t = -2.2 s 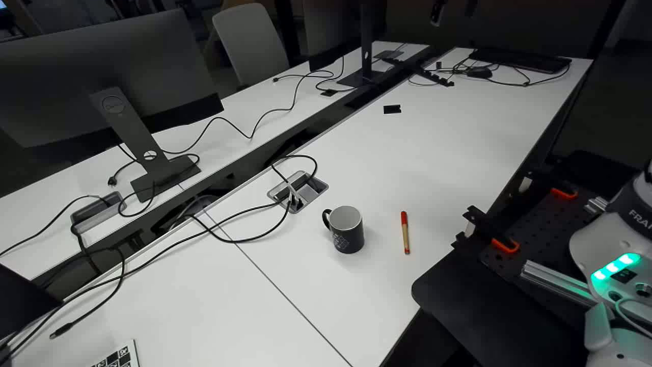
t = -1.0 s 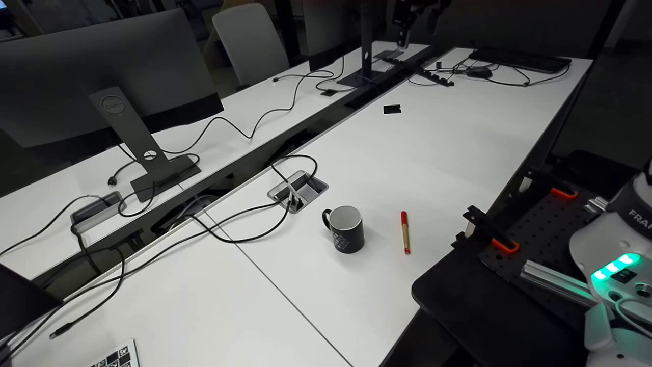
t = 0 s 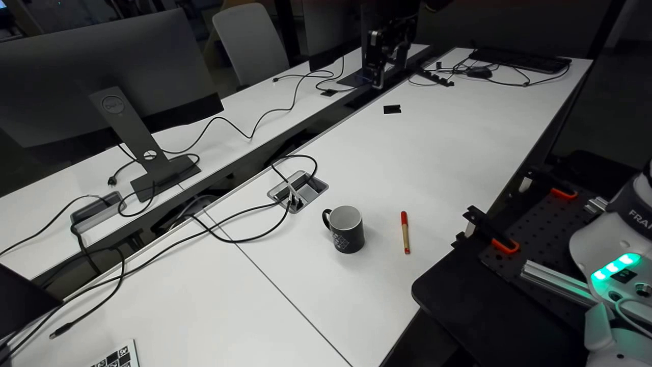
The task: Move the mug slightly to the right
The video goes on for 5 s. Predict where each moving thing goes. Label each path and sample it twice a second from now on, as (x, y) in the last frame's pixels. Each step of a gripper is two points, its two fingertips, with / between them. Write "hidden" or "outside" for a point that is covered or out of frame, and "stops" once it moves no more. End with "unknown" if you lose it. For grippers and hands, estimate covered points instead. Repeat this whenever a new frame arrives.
gripper: (398, 69)/(378, 87) (363, 92)/(346, 112) (346, 111)/(330, 131) (343, 117)/(327, 136) (352, 127)/(335, 146) (348, 146)/(331, 165) (341, 163)/(320, 182) (341, 177)/(321, 195) (343, 180)/(323, 198) (343, 190)/(323, 209) (338, 192)/(318, 211)

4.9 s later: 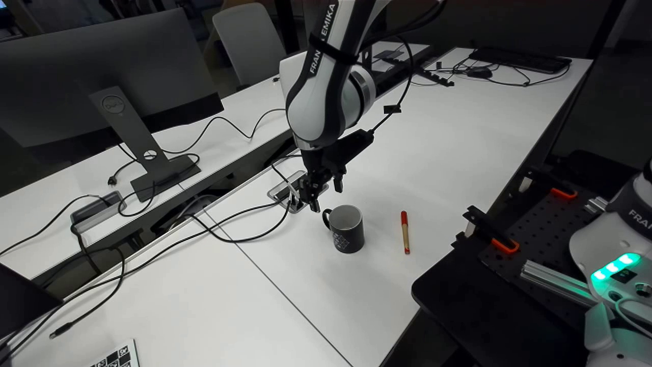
black mug: (345, 228) (345, 228) (345, 228) (345, 228) (345, 228) (346, 228) (345, 226) (344, 216) (349, 195) (361, 182) (371, 174)
gripper: (339, 192)/(318, 210) (337, 199)/(316, 217) (336, 202)/(315, 220) (337, 204)/(316, 221) (336, 209)/(323, 219) (332, 213)/(328, 216) (332, 213)/(327, 216) (326, 202)/(322, 206) (335, 179)/(331, 183) (348, 164)/(344, 167) (361, 159)/(357, 161)

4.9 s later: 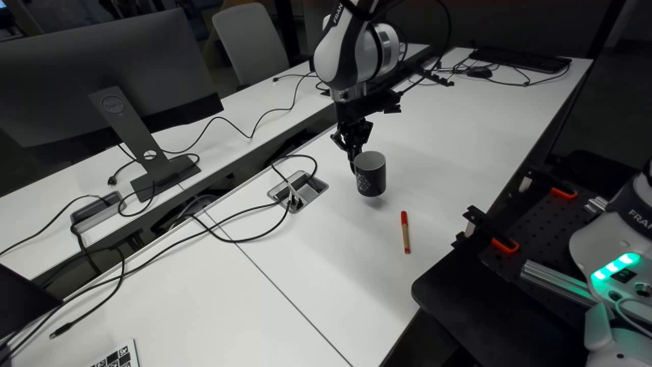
black mug: (369, 173) (376, 174) (386, 169) (400, 164) (415, 166) (421, 172) (422, 178) stops
gripper: (359, 159)/(355, 162) (369, 159)/(364, 160) (382, 153)/(377, 154) (399, 148)/(393, 149) (415, 149)/(410, 149) (425, 158)/(419, 157) (428, 166)/(422, 164) (430, 166)/(422, 164) (433, 165)/(408, 158) (421, 142)/(391, 140) (385, 120)/(355, 130)

